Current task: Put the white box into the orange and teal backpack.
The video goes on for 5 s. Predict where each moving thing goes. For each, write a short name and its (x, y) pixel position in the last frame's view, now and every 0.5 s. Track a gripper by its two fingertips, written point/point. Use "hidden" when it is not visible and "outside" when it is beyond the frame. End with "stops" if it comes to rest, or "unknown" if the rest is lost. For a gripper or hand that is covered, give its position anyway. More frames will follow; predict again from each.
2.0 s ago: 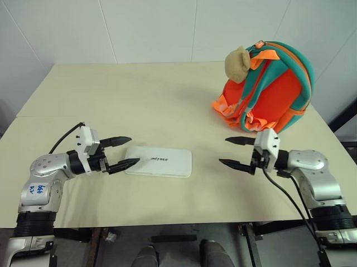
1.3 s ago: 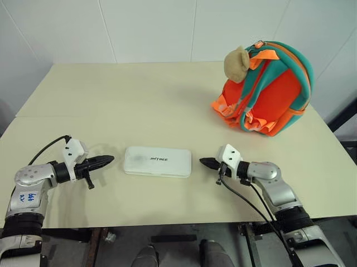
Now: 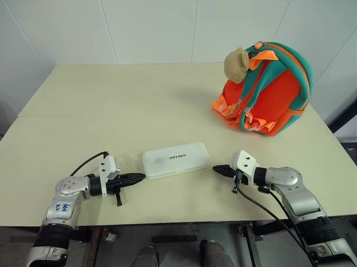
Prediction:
white plastic box: (176, 160) (176, 160) (177, 162) (184, 161) (185, 162) (184, 164) (186, 165) (186, 165) (186, 165) (177, 165) (174, 165)
left gripper: (145, 175)/(146, 177) (137, 168)/(138, 170) (144, 168)/(144, 170) (151, 169)/(152, 170) (151, 165)/(151, 167) (148, 162)/(149, 164) (146, 160)/(146, 163) (142, 152)/(138, 156) (154, 159)/(148, 167) (162, 159)/(156, 169) (168, 160)/(164, 167)
right gripper: (213, 167)/(213, 168) (215, 153)/(215, 154) (212, 164)/(211, 166) (215, 169)/(215, 171) (219, 156)/(218, 157) (219, 164)/(218, 166) (229, 161)/(225, 169) (233, 159)/(226, 178) (225, 166)/(219, 185) (211, 166)/(207, 187) (211, 167)/(206, 188)

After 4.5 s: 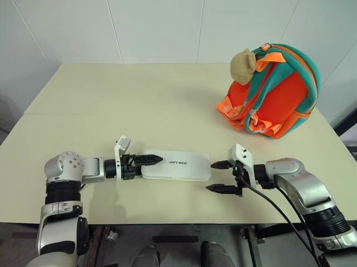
white plastic box: (176, 165) (174, 165) (179, 167) (174, 157) (172, 158) (157, 155) (142, 152) (129, 143) (121, 124) (134, 116) (161, 123)
orange and teal backpack: (273, 92) (273, 92) (273, 92) (269, 90) (268, 91) (250, 106) (233, 122) (220, 131) stops
tan plush bear keychain: (244, 67) (244, 67) (244, 67) (238, 65) (237, 67) (220, 91) (203, 115) (195, 133) (199, 138) (200, 139) (203, 137)
left gripper: (163, 159)/(157, 169) (168, 161)/(164, 167) (173, 168)/(169, 172) (169, 161)/(166, 165) (167, 163)/(164, 167) (154, 160)/(152, 165) (141, 158)/(140, 162) (129, 152)/(129, 156) (121, 138)/(117, 140) (131, 133)/(126, 132) (151, 137)/(147, 129)
right gripper: (210, 166)/(206, 187) (212, 167)/(207, 188) (224, 164)/(217, 185) (258, 126)/(243, 143) (244, 102)/(230, 108) (235, 125)/(224, 132) (225, 148)/(217, 155) (221, 161)/(216, 166) (219, 156)/(215, 159) (215, 155)/(212, 158) (215, 155)/(212, 158)

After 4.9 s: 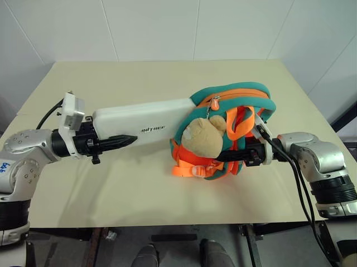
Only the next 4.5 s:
white plastic box: (147, 122) (200, 125) hidden hidden hidden hidden hidden hidden hidden hidden
tan plush bear keychain: (204, 137) (201, 136) (205, 144) (199, 141) (195, 137) (181, 118) (150, 132) (152, 146) (154, 148) (156, 149)
left gripper: (137, 137)/(133, 130) (190, 135)/(187, 125) (195, 147)/(195, 122) (179, 151)/(179, 121) (190, 154)/(187, 119) (179, 127)/(175, 108) (148, 136)/(146, 123) (148, 156)/(143, 141) (145, 169)/(137, 151) (143, 177)/(134, 156)
right gripper: (217, 155)/(214, 158) (211, 155)/(208, 158) (213, 157)/(210, 160) (211, 157)/(208, 160) (207, 156)/(204, 158) (206, 155)/(203, 157) (206, 158)/(203, 160) (223, 153)/(217, 160) (250, 147)/(239, 160) (271, 141)/(258, 160)

